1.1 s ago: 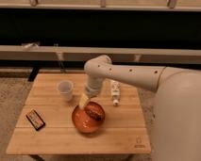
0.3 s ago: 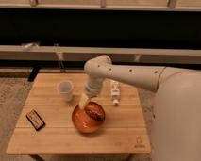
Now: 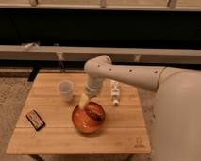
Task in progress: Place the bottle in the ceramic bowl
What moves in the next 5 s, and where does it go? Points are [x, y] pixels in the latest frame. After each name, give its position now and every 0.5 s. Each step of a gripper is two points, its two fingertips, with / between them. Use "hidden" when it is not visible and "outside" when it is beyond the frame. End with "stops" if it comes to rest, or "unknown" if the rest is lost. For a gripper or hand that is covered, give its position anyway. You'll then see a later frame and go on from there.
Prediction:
clear plastic bottle with white cap: [116, 91] [116, 91] [116, 91] [116, 91] [116, 91] [116, 91] [116, 91] [116, 90] [117, 88] [113, 88] [99, 91]
robot's right gripper: [97, 98]/[82, 110] [97, 98]/[82, 110] [97, 98]/[82, 110] [97, 98]/[82, 110] [106, 92]/[91, 103] [121, 90]/[106, 99] [124, 90]/[109, 98] [125, 88]/[109, 95] [120, 91]/[112, 95] [113, 92]/[112, 92] [101, 95]/[100, 95]

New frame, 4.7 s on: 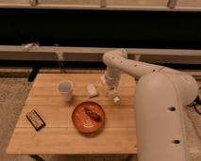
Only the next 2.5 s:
clear plastic bottle with white cap: [110, 88] [91, 94] [88, 101] [86, 107] [86, 111] [88, 116]
robot's right gripper: [110, 92]/[109, 92] [92, 98]/[91, 99] [84, 105]/[79, 108] [95, 107]/[79, 117] [96, 108]/[78, 119] [97, 107]/[79, 118]

